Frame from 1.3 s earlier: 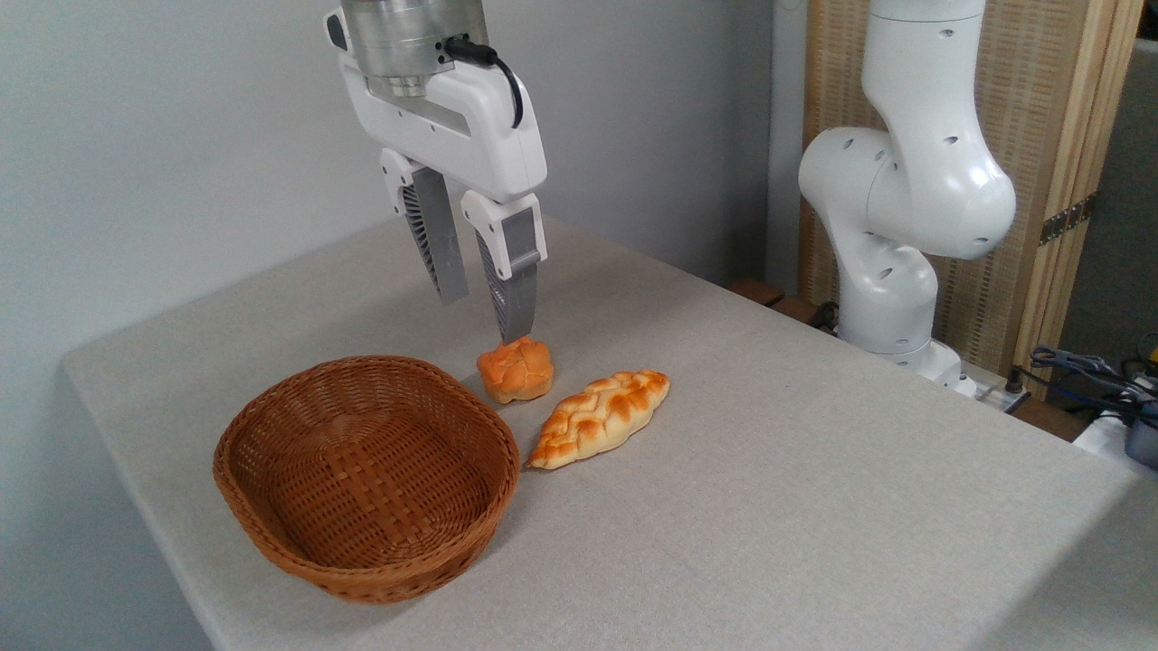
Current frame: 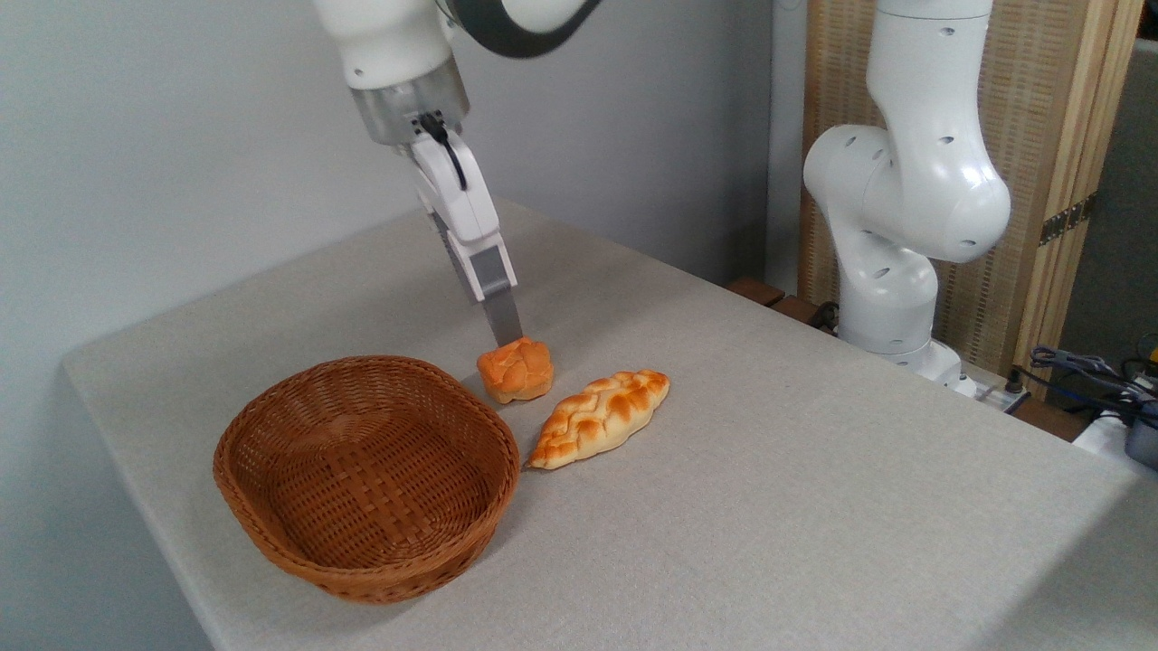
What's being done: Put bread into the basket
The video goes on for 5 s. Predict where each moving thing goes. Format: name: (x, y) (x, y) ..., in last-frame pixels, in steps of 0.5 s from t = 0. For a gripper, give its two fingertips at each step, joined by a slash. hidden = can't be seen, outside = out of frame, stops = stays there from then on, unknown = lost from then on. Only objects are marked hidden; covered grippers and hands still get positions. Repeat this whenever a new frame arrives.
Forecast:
round orange bread roll: (516, 369) (516, 369) (516, 369) (509, 367) (501, 360) (480, 322) (362, 387) (350, 393) (339, 399) (329, 403) (329, 403)
robot gripper: (510, 345)/(478, 304) (517, 360)/(496, 322) (519, 379)/(502, 340) (513, 377)/(501, 347) (503, 362)/(496, 344) (481, 320)/(476, 306) (365, 382)/(365, 363) (345, 392)/(348, 365) (324, 402)/(331, 366) (326, 398)/(325, 351) (417, 348)/(376, 290)

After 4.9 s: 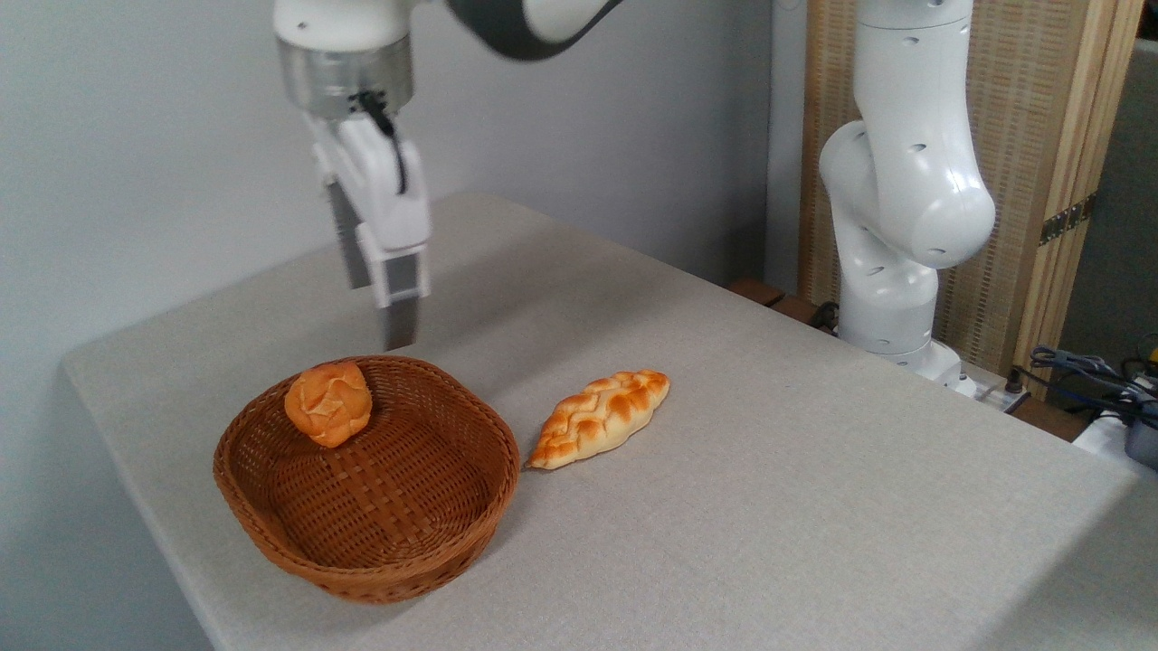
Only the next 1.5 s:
robot gripper: (398, 347)/(360, 288) (494, 353)/(441, 298) (512, 354)/(452, 306) (503, 345)/(445, 302)

